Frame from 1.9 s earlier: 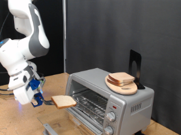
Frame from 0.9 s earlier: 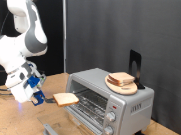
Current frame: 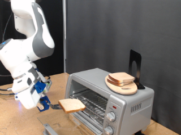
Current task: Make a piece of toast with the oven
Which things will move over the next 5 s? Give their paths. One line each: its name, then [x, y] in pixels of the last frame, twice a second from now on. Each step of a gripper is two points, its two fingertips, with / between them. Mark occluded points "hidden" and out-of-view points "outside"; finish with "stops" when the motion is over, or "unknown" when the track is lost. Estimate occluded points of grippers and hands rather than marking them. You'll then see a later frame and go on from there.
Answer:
slice of white bread: [72, 105] [77, 106] [82, 106] [88, 103] [91, 101] [88, 103] [82, 107] [80, 109] [82, 108] [85, 106] [85, 107]
metal spatula with black handle and blue grip block: [49, 104] [54, 104] [61, 104] [67, 101] [70, 99] [65, 103] [57, 109] [54, 110] [58, 108] [61, 106] [61, 107]
gripper: [43, 106]/[45, 101] [49, 107]/[51, 102] [56, 106]/[57, 102] [64, 103]/[65, 99] [69, 99]/[70, 96] [63, 103]/[63, 101] [53, 110]/[53, 108] [50, 112]/[51, 109] [55, 109]/[55, 106] [59, 107]/[59, 104] [58, 108]/[58, 105]

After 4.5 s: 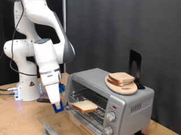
slice of white bread: [85, 106] [85, 107] [85, 107] [85, 107] [85, 108] [85, 108] [86, 107] [88, 105] [92, 105] stops
metal spatula with black handle and blue grip block: [61, 106] [61, 107] [66, 105] [65, 105] [64, 106] [64, 107] [65, 104] [67, 96] [65, 96] [61, 98] [56, 100]
gripper: [59, 107]/[59, 104] [58, 108]/[58, 105] [64, 106]/[64, 103] [68, 103]/[68, 101] [65, 105]/[65, 102] [61, 108]/[62, 105] [64, 106]/[64, 103] [66, 97]/[66, 94] [65, 96]/[65, 93] [61, 97]/[61, 94] [54, 101]/[55, 98]

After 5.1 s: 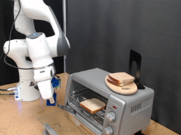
metal spatula with black handle and blue grip block: [55, 100] [54, 94] [55, 87] [52, 74] [47, 66] [53, 63] [64, 59] [75, 59] [84, 61] [93, 63] [96, 67]
gripper: [53, 101]/[54, 98] [48, 95]/[50, 91] [49, 91]/[50, 86] [46, 75]/[47, 70] [38, 68]/[41, 63] [43, 66]/[44, 62] [60, 61]/[60, 57] [75, 57]/[74, 54] [88, 58]/[87, 55] [94, 63]/[93, 61] [95, 69]/[94, 66]

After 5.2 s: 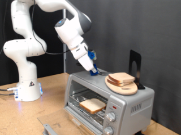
gripper: [95, 71]/[94, 68] [95, 73]/[94, 68] [94, 73]/[93, 67] [93, 67]/[92, 61] [90, 63]/[88, 57] [81, 65]/[82, 56] [67, 81]/[69, 70] [68, 71]/[70, 58] [57, 76]/[60, 62] [52, 79]/[54, 65] [44, 78]/[47, 63]

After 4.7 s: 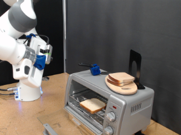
glass oven door with gray handle: [67, 126] [67, 126] [67, 126] [67, 126] [67, 126] [67, 126] [67, 126] [67, 126] [68, 124] [69, 121] [70, 117]
gripper: [48, 77]/[51, 63] [43, 83]/[46, 68] [39, 98]/[44, 83] [40, 97]/[46, 82] [39, 106]/[46, 92] [37, 117]/[46, 104] [37, 121]/[45, 108] [41, 124]/[49, 110] [45, 122]/[52, 109] [47, 113]/[52, 99] [47, 102]/[51, 88]

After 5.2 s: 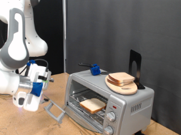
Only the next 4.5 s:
glass oven door with gray handle: [70, 116] [75, 111] [79, 107] [83, 103] [86, 102] [87, 102] stops
gripper: [48, 98]/[52, 84] [56, 92]/[59, 78] [62, 85]/[65, 71] [73, 76]/[75, 62] [77, 75]/[79, 62] [74, 74]/[77, 60] [65, 70]/[67, 55] [62, 69]/[65, 54] [67, 72]/[68, 56] [67, 90]/[70, 73]

